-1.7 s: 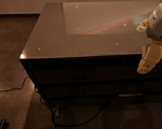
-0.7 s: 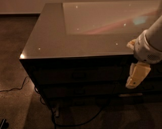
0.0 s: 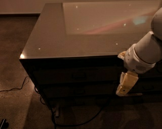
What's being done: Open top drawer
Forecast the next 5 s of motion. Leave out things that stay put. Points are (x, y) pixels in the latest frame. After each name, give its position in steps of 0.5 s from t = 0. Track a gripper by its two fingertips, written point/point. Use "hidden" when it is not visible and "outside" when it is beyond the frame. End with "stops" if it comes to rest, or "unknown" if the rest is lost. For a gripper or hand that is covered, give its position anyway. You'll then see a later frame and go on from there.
robot gripper with yellow fingers: (118, 95)/(118, 56) (113, 101)/(112, 62) (101, 107)/(102, 70) (91, 111)/(93, 76) (88, 105)/(91, 74) (85, 97)/(89, 69) (84, 93)/(88, 67) (83, 91)/(88, 65) (83, 87)/(88, 62) (82, 87)/(87, 63) (83, 88)/(86, 69)

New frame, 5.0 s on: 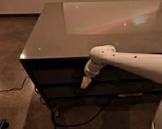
gray drawer with metal handle: (78, 75) (78, 76) (79, 78) (79, 80) (79, 81) (79, 82) (79, 84) (79, 85) stops
green chip bag: hidden hidden hidden (80, 64) (80, 65) (80, 66) (80, 68) (80, 69) stops
robot gripper with yellow fingers: (83, 88)/(86, 69) (84, 84)/(86, 74) (85, 84)/(86, 78) (86, 85)/(86, 80) (86, 86)/(87, 81) (86, 90)/(86, 82) (86, 99)/(86, 81) (88, 106)/(85, 80) (89, 107)/(86, 79) (90, 106)/(87, 78) (92, 107)/(90, 80)

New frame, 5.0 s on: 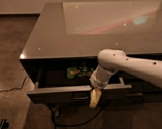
gray drawer with metal handle: (79, 85) (79, 85) (80, 89) (80, 93) (80, 94) stops
green chip bag: (80, 70) (80, 70) (81, 75) (81, 80) (81, 81) stops
robot gripper with yellow fingers: (92, 107)/(90, 80) (94, 110)/(92, 84) (95, 110)/(94, 93) (96, 109)/(95, 101) (96, 110)/(95, 103) (97, 111)/(96, 105) (97, 111)/(96, 105) (97, 114)/(96, 102) (98, 121)/(97, 90) (99, 121)/(97, 88) (100, 120)/(97, 86)

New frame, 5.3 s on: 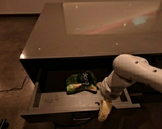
gray drawer with metal handle: (80, 95) (80, 95) (80, 95) (80, 95) (80, 95) (80, 95) (81, 98) (81, 99) (81, 99) (81, 100) (81, 101)
green chip bag: (82, 82) (82, 82) (82, 82) (82, 82) (82, 82) (82, 83) (82, 86) (82, 87) (82, 87) (82, 89) (82, 90)
robot gripper with yellow fingers: (101, 120)/(97, 85) (99, 112)/(97, 84) (97, 103)/(97, 88) (97, 98)/(96, 93) (96, 98)/(95, 95) (95, 101)/(95, 98) (97, 108)/(96, 105) (98, 109)/(97, 106) (99, 109)/(98, 107) (100, 111)/(99, 108) (101, 113)/(100, 110)

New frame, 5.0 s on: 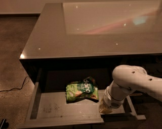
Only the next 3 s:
robot gripper with yellow fingers: (101, 113)/(100, 110) (100, 111)/(99, 108) (100, 110)/(98, 107) (99, 108)/(98, 105) (98, 106)/(97, 103) (100, 114)/(98, 95) (102, 121)/(98, 87)

